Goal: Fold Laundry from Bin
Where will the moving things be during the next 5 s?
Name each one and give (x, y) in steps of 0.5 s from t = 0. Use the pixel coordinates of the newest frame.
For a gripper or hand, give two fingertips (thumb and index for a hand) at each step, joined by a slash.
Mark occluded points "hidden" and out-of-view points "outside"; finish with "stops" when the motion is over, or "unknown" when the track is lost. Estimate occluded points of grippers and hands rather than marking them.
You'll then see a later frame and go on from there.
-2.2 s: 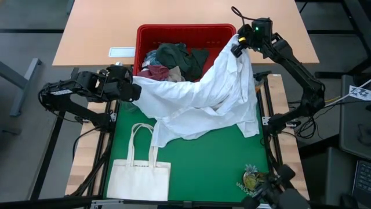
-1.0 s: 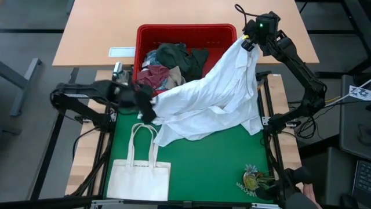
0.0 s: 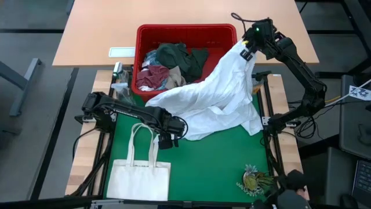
human hand: (298, 191)/(305, 186) (296, 198)/(300, 194) outside outside outside outside outside outside outside outside outside
robot's left gripper: (165, 128)/(167, 135) (172, 132)/(173, 139) (169, 137)/(170, 143) (170, 136)/(171, 143) (172, 141)/(172, 141) (166, 138)/(166, 138) (150, 133)/(150, 133) (146, 133)/(146, 133) (153, 124)/(154, 125) (157, 123)/(160, 128) (162, 131)/(165, 136)
robot's right gripper: (250, 42)/(254, 38) (249, 57)/(252, 52) (238, 65)/(240, 60) (234, 101)/(235, 95) (239, 123)/(238, 118) (244, 130)/(244, 124) (240, 134)/(240, 129) (238, 134)/(238, 129) (234, 125)/(234, 120) (226, 121)/(226, 116) (224, 115)/(224, 110)

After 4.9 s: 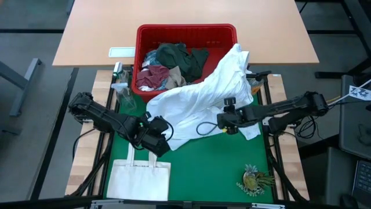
robot's left gripper: (162, 129)/(165, 135) (166, 138)/(169, 144) (169, 150)/(172, 156) (178, 150)/(180, 156) (182, 145)/(184, 150) (180, 145)/(182, 148) (174, 155)/(174, 156) (156, 170)/(156, 170) (157, 170)/(157, 170) stops
robot's right gripper: (224, 115)/(224, 110) (223, 106)/(223, 105) (221, 90)/(221, 90) (220, 84)/(220, 84) (220, 81)/(220, 81) (219, 79)/(219, 79) (221, 81)/(221, 80) (221, 92)/(221, 92) (217, 87)/(217, 87) (220, 84)/(220, 78) (224, 86)/(224, 79)

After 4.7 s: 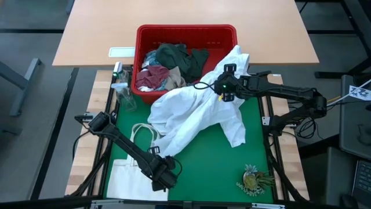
white shirt: (200, 105) (200, 105) (200, 105) (199, 107) (199, 108) (199, 108) (199, 108) (199, 108) (199, 109) (200, 116) (201, 124)
robot's left gripper: (158, 169)/(158, 169) (159, 168)/(159, 168) (159, 169)/(159, 169) (160, 170)/(160, 170) (161, 170)/(161, 170) (161, 171)/(161, 171) (161, 171)/(161, 171) (162, 171)/(162, 171) (162, 172)/(162, 172) (159, 185)/(159, 185) (141, 185)/(141, 185)
robot's right gripper: (223, 81)/(223, 74) (226, 89)/(225, 83) (227, 88)/(228, 80) (239, 111)/(242, 103) (247, 130)/(248, 124) (240, 142)/(241, 135) (242, 144)/(242, 138) (242, 145)/(242, 139) (242, 142)/(242, 142) (248, 159)/(248, 158) (275, 170)/(275, 169)

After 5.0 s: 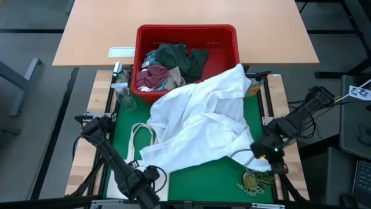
white shirt: (201, 124) (201, 132) (199, 145) (199, 142) (198, 140) stops
robot's left gripper: (141, 185)/(141, 185) (136, 188)/(136, 188) (135, 189)/(135, 189) (143, 174)/(143, 174) (131, 168)/(131, 168) (142, 157)/(142, 157) (137, 148)/(137, 148) (131, 150)/(132, 151) (135, 149)/(138, 151) (139, 165)/(142, 167) (140, 168)/(144, 170)
robot's right gripper: (275, 170)/(275, 169) (291, 169)/(291, 169) (284, 166)/(284, 166) (268, 148)/(268, 148) (269, 141)/(269, 141) (260, 131)/(260, 131) (260, 129)/(260, 129) (261, 131)/(261, 131) stops

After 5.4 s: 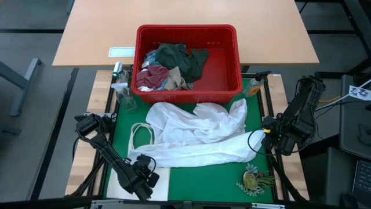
robot's left gripper: (142, 168)/(146, 170) (146, 166)/(150, 168) (150, 167)/(153, 169) (148, 172)/(151, 174) (147, 169)/(151, 171) (151, 163)/(154, 164) (154, 159)/(157, 161) (142, 160)/(142, 160) (130, 157)/(130, 157) (152, 153)/(152, 153) (170, 152)/(173, 156)
robot's right gripper: (263, 132)/(263, 132) (263, 132)/(263, 132) (263, 132)/(263, 132) (263, 132)/(263, 132) (263, 132)/(263, 132) (263, 132)/(263, 132) (263, 132)/(263, 132) (265, 134)/(266, 134) (269, 139)/(269, 139) (271, 141)/(272, 140) (263, 140)/(265, 133)

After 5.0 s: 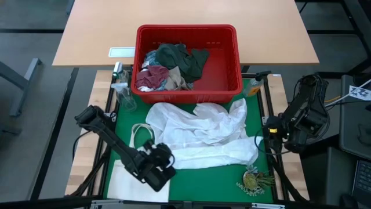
robot's left gripper: (169, 152)/(171, 155) (182, 149)/(184, 154) (183, 148)/(185, 153) (183, 149)/(186, 154) (184, 150)/(187, 155) (180, 160)/(182, 166) (173, 164)/(174, 170) (158, 166)/(159, 172) (152, 160)/(153, 165) (153, 162)/(153, 162) (149, 161)/(149, 161)
robot's right gripper: (264, 140)/(266, 134) (253, 153)/(252, 145) (244, 159)/(244, 151) (234, 160)/(234, 153) (229, 157)/(230, 149) (228, 153)/(229, 153) stops

